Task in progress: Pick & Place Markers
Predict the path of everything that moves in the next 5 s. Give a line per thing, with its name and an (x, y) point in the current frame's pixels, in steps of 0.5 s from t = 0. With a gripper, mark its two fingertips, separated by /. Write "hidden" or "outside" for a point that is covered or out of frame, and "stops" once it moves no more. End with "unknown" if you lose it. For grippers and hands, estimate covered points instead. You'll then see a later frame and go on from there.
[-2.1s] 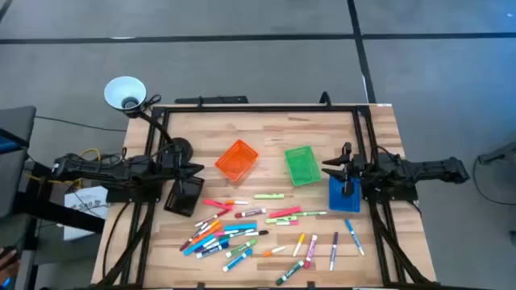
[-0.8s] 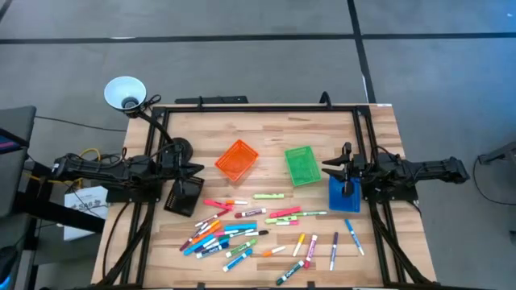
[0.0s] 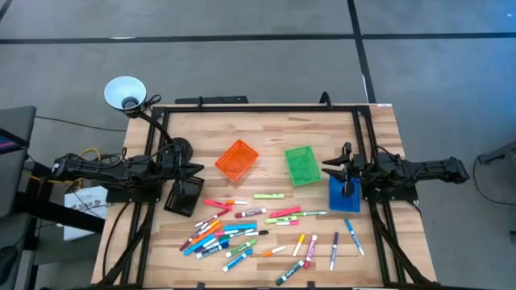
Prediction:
robot's left gripper: (204, 167)/(204, 167) (204, 167)/(204, 167) (204, 167)/(204, 167) (204, 167)/(204, 167) (204, 167)/(204, 167) (204, 167)/(204, 167) (204, 167)/(204, 167) (204, 167)/(204, 167) (204, 167)/(204, 167) (196, 158)/(196, 158) (231, 166)/(231, 172)
robot's right gripper: (321, 169)/(322, 163) (321, 169)/(322, 163) (321, 169)/(322, 163) (321, 169)/(322, 163) (321, 169)/(322, 163) (321, 169)/(322, 163) (321, 169)/(322, 163) (321, 169)/(322, 163) (322, 168)/(322, 163) (322, 167)/(322, 161) (328, 158)/(328, 153)

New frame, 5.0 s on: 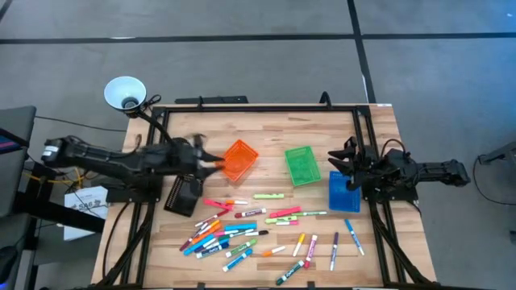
pink highlighter: (218, 205) (218, 205) (218, 205) (217, 205) (220, 194) (232, 167) (235, 158) (235, 162) stops
robot's left gripper: (229, 163)/(229, 169) (227, 194)/(227, 199) (223, 201)/(222, 206) (216, 205)/(215, 210) (221, 202)/(221, 205) (237, 154)/(239, 157) (235, 157)/(238, 161) (243, 148)/(245, 153) (248, 158)/(249, 164) stops
robot's right gripper: (328, 158)/(328, 153) (327, 159)/(327, 154) (327, 160)/(326, 155) (326, 161)/(325, 156) (326, 161)/(325, 156) (326, 159)/(326, 154) (326, 159)/(326, 154) (324, 161)/(323, 156) (291, 178)/(291, 172) (274, 194)/(274, 188) (271, 200)/(271, 195)

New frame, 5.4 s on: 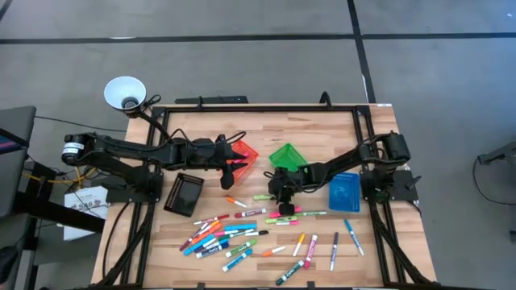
light green highlighter: (268, 197) (265, 179) (261, 176) (258, 175) (257, 174) (255, 171) (246, 162) (240, 160) (240, 165) stops
robot's left gripper: (247, 158)/(248, 163) (248, 168)/(249, 174) (252, 167)/(253, 176) (254, 169)/(255, 178) (255, 171)/(255, 176) (254, 170)/(255, 174) (240, 155)/(242, 158) (236, 158)/(238, 162) (235, 153)/(239, 160) (234, 145)/(237, 151) (236, 143)/(239, 149)
robot's right gripper: (272, 197)/(272, 195) (270, 184)/(271, 181) (262, 178)/(263, 175) (260, 177)/(260, 174) (259, 177)/(259, 173) (259, 176)/(261, 167) (268, 172)/(271, 160) (267, 188)/(268, 176) (274, 210)/(271, 198) (281, 221)/(278, 209) (279, 217)/(277, 207)

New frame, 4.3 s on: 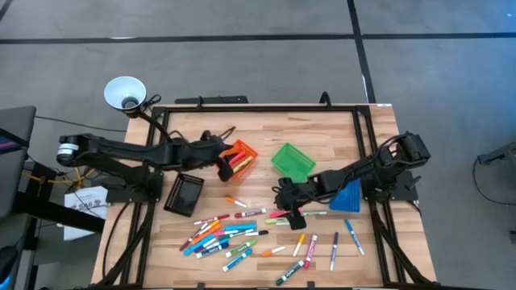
light green highlighter: (281, 219) (280, 216) (278, 212) (268, 206) (259, 201) (257, 190) (255, 183) (254, 181) (254, 180) (252, 180) (248, 174)
robot's left gripper: (234, 147)/(237, 153) (236, 143)/(239, 149) (236, 143)/(239, 148) (236, 143)/(239, 148) (242, 154)/(243, 160) (253, 171)/(253, 180) (254, 178)/(254, 186) (254, 176)/(253, 184) (254, 176)/(253, 184) (254, 178)/(253, 181) (253, 174)/(253, 177)
robot's right gripper: (278, 218)/(275, 205) (280, 218)/(278, 207) (276, 215)/(275, 209) (273, 215)/(272, 211) (260, 200)/(260, 196) (259, 186)/(259, 182) (256, 181)/(256, 178) (254, 184)/(254, 180) (252, 183)/(252, 179) (252, 181)/(252, 177) (253, 176)/(255, 168)

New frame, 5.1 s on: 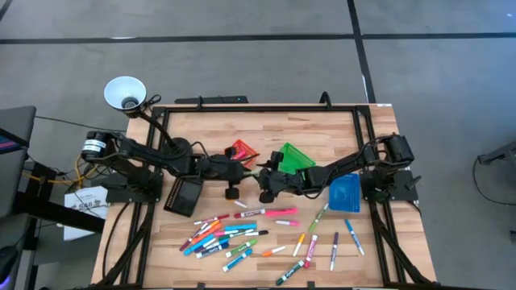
light green highlighter: (247, 173) (241, 155) (236, 159) stops
pink highlighter: (281, 212) (281, 212) (281, 212) (281, 212) (281, 212) (277, 207) (271, 193) (270, 186) (271, 181) (270, 179) (270, 176)
robot's left gripper: (250, 171)/(250, 175) (240, 153)/(241, 156) (235, 155)/(237, 159) (237, 152)/(241, 158) (241, 146)/(244, 152) (247, 152)/(249, 157) (257, 162)/(258, 169) (258, 167)/(258, 171) stops
robot's right gripper: (254, 175)/(257, 165) (258, 176)/(261, 163) (262, 201)/(261, 188) (277, 218)/(274, 205) (282, 216)/(281, 205) (282, 209)/(282, 206) (273, 196)/(273, 192) (274, 188)/(274, 187) (266, 178)/(267, 169) (270, 186)/(271, 179) (272, 183)/(272, 182)

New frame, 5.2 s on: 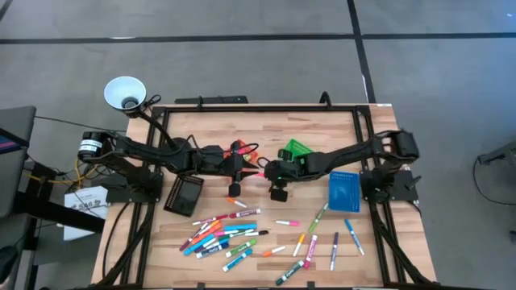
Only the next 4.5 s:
pink highlighter: (269, 175) (265, 161) (264, 180) (261, 180) (259, 180) (258, 176) (252, 158) (237, 158) (231, 162) (229, 163)
robot's left gripper: (259, 169)/(259, 172) (250, 162)/(250, 166) (258, 173)/(257, 183) (261, 177)/(260, 188) (261, 180)/(260, 185) (260, 178)/(260, 182) (247, 148)/(248, 151) (241, 157)/(242, 161) (233, 164)/(235, 167) (225, 163)/(227, 166)
robot's right gripper: (270, 177)/(270, 175) (266, 165)/(266, 162) (264, 182)/(265, 179) (261, 182)/(262, 179) (259, 182)/(260, 179) (262, 184)/(264, 174) (266, 186)/(269, 174) (267, 185)/(269, 174) (267, 185)/(270, 174) (264, 189)/(266, 178)

